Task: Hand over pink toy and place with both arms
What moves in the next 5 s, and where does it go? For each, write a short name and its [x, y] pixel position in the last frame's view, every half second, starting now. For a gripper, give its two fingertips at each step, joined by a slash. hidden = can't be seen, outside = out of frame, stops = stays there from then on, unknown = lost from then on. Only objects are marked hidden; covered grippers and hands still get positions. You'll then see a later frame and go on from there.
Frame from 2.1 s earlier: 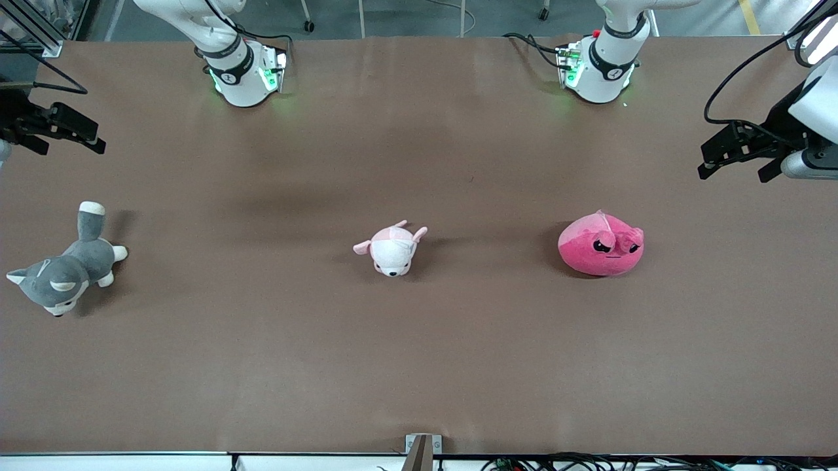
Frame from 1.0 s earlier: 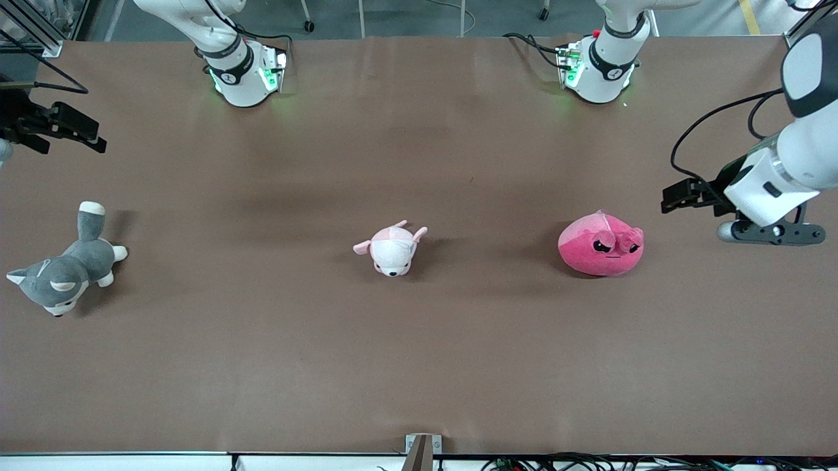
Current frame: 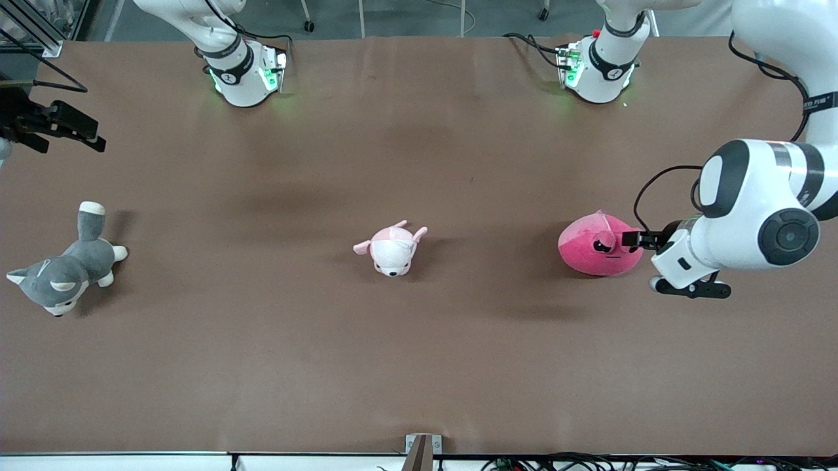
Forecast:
bright pink round plush toy: [601, 245] [601, 245] [602, 245] [603, 247] [593, 237] [518, 219] [453, 202] [399, 187] [372, 181] [365, 181] [359, 181]
robot's left gripper: [628, 241]/[670, 244] [621, 240]/[660, 243] [623, 239]/[645, 240] [629, 240]/[635, 240] [624, 226]/[628, 226] [543, 197]/[548, 197] [446, 171]/[451, 171] [390, 151]/[395, 151] [362, 145]/[367, 145] [352, 144]/[357, 145] [351, 144]/[356, 145]
robot's right gripper: [49, 148]/[102, 147] [49, 148]/[102, 146] [49, 147]/[103, 146] [49, 147]/[102, 146] [43, 146]/[97, 146] [51, 181]/[98, 185] [81, 189]/[120, 205] [180, 176]/[209, 208] [260, 154]/[283, 192] [302, 138]/[324, 177] [306, 134]/[327, 171]

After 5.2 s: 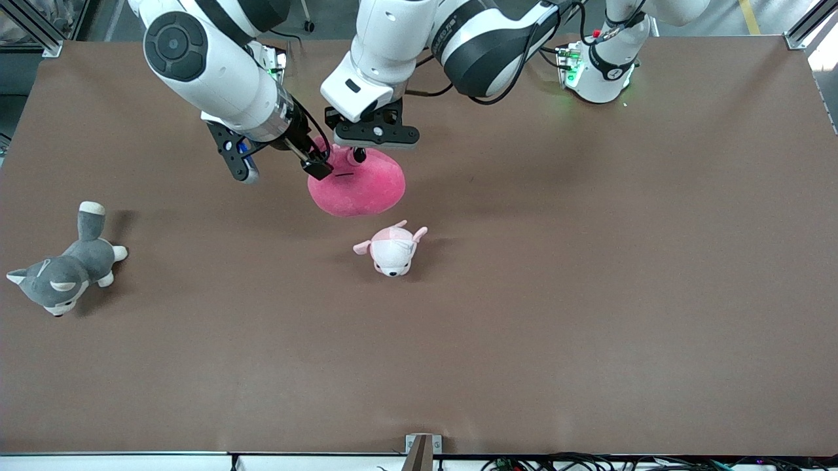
bright pink round plush toy: [356, 181] [356, 181] [357, 181] [360, 181] [299, 201] [247, 220] [240, 227] [233, 234] [229, 242] stops
robot's left gripper: [351, 145]/[356, 145] [351, 145]/[356, 145] [351, 145]/[356, 145] [348, 144]/[358, 145] [335, 123]/[381, 128] [419, 98]/[473, 103] [534, 82]/[592, 91] [607, 106]/[662, 110] [680, 143]/[735, 145] [700, 135]/[759, 137] [701, 135]/[759, 137]
robot's right gripper: [308, 133]/[329, 168] [313, 139]/[330, 166] [322, 153]/[325, 158] [320, 154]/[323, 159] [279, 177]/[283, 182] [210, 204]/[214, 208] [203, 218]/[205, 220] [192, 218]/[201, 227] [143, 226]/[175, 239] [82, 239]/[129, 239] [46, 220]/[97, 220]

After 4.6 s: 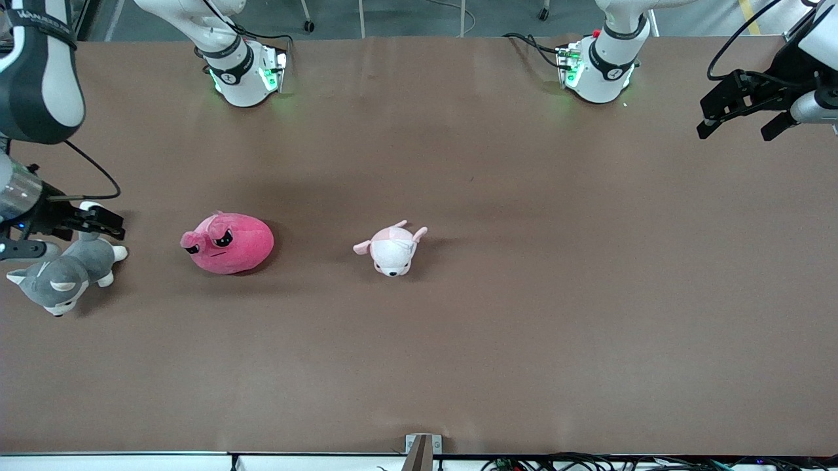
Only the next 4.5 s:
robot's left gripper: [702, 135]/[760, 137] [701, 135]/[759, 137] [698, 136]/[756, 138] [706, 147]/[762, 147] [713, 147]/[769, 147] [713, 146]/[769, 146] [721, 148]/[778, 146] stops
robot's right gripper: [71, 236]/[120, 236] [46, 218]/[96, 219] [70, 221]/[119, 223] [86, 220]/[134, 220] [81, 207]/[132, 206] [63, 177]/[114, 177] [65, 144]/[116, 144] [57, 140]/[109, 140] [45, 147]/[100, 147] [47, 149]/[101, 148]

